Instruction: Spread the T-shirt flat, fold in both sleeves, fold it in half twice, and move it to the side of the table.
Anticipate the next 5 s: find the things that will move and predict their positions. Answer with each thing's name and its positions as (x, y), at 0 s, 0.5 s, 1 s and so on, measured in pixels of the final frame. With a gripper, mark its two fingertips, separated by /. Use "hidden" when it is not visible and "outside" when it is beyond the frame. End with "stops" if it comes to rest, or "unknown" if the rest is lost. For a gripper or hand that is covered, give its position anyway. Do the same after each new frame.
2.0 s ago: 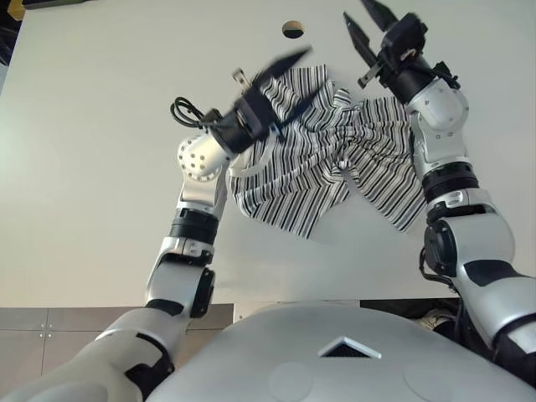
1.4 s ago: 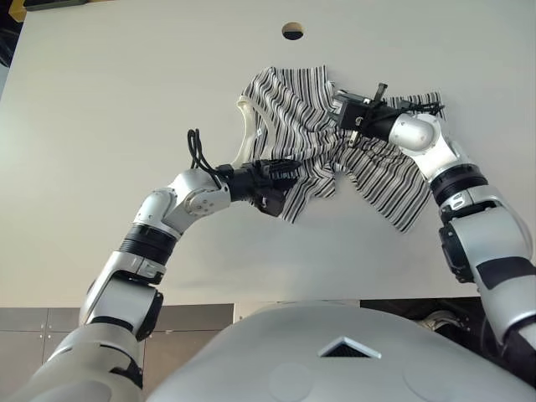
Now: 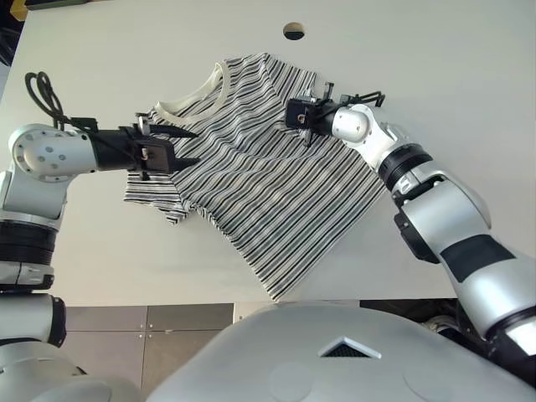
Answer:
black and white striped T-shirt: (257, 165) (320, 140) (320, 140) (320, 140) (320, 140) (321, 140) (323, 140) (327, 140) (328, 141) (306, 141) (288, 143)
left gripper: (198, 136)/(200, 160) (301, 206)/(296, 225) (189, 49)/(213, 67) (193, 105)/(201, 112) (206, 125)/(208, 129) (208, 122)/(211, 125) (220, 108)/(223, 112) (254, 97)/(256, 100) (269, 98)/(272, 102) (246, 110)/(249, 114) (210, 100)/(219, 105)
right gripper: (281, 126)/(283, 120) (362, 98)/(365, 86) outside outside (361, 0)/(393, 0) (356, 0)/(406, 0) (356, 0)/(424, 0) (357, 0)/(439, 0) (357, 0)/(448, 0) (379, 5)/(426, 0) (369, 49)/(386, 42)

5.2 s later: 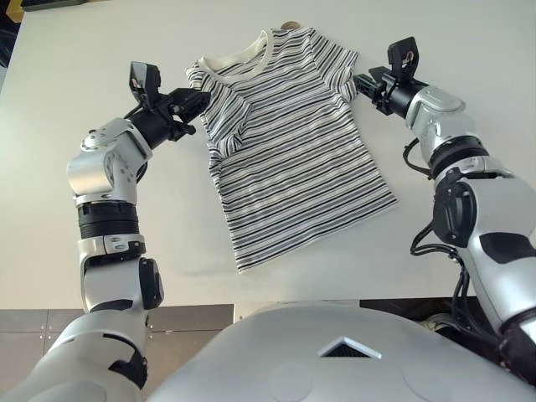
black and white striped T-shirt: (286, 144) (286, 144) (286, 144) (304, 153) (315, 159) stops
left gripper: (198, 90)/(210, 95) (203, 85)/(217, 91) (208, 81)/(224, 88) (210, 85)/(226, 92) (211, 87)/(227, 94) (212, 87)/(227, 93) (211, 87)/(226, 93) (211, 89)/(226, 94) stops
right gripper: (353, 76)/(368, 70) (350, 87)/(359, 82) (348, 98)/(350, 95) (373, 121)/(377, 117) (393, 128)/(400, 122) (404, 113)/(414, 107) (409, 103)/(418, 99) (407, 94)/(413, 90) (404, 85)/(408, 82) (374, 71)/(377, 68) (338, 84)/(341, 81)

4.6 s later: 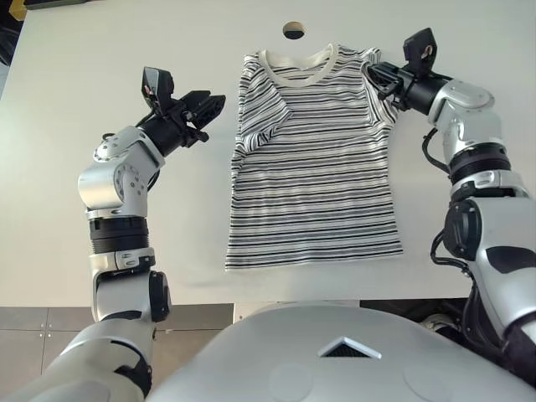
black and white striped T-shirt: (313, 159) (312, 162) (312, 163) (312, 164) (312, 164) (306, 181) (301, 199) (296, 205) (290, 171) (284, 157) (284, 158)
left gripper: (210, 91)/(225, 96) (212, 91)/(227, 96) (220, 149)/(235, 143) (228, 207)/(243, 190) (236, 265)/(250, 236) (235, 285)/(244, 264) (234, 305)/(238, 292) (233, 286)/(234, 282) (222, 157)/(225, 161) (191, 114)/(200, 119) (198, 129)/(209, 131)
right gripper: (366, 68)/(369, 64) (331, 88)/(334, 85) (355, 133)/(359, 138) (378, 178)/(384, 192) (402, 223)/(410, 246) (404, 234)/(410, 252) (406, 246)/(410, 258) (404, 233)/(407, 237) (378, 142)/(382, 134) (354, 94)/(359, 87) (345, 99)/(352, 97)

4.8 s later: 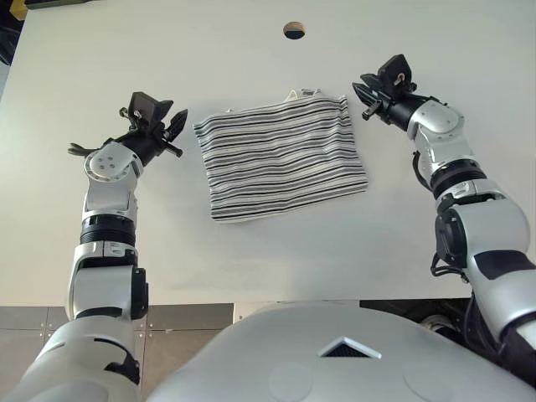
black and white striped T-shirt: (283, 157) (285, 158) (292, 174) (301, 196) (301, 195) (303, 201) (307, 216) (310, 225) (307, 209) (311, 201) (405, 155)
left gripper: (173, 101)/(188, 109) (235, 171)/(242, 165) (267, 196)/(271, 183) (240, 164)/(243, 151) (225, 191)/(225, 169) (250, 249)/(255, 222) (258, 261)/(264, 248) (263, 262)/(268, 259) (253, 218)/(254, 213) (227, 160)/(237, 173) (219, 120)/(235, 132)
right gripper: (352, 83)/(360, 76) (336, 124)/(339, 128) (313, 179)/(315, 190) (325, 198)/(329, 197) (373, 175)/(377, 177) (371, 213)/(376, 240) (362, 239)/(368, 255) (355, 252)/(362, 259) (356, 212)/(360, 223) (355, 162)/(364, 147) (432, 137)/(441, 127)

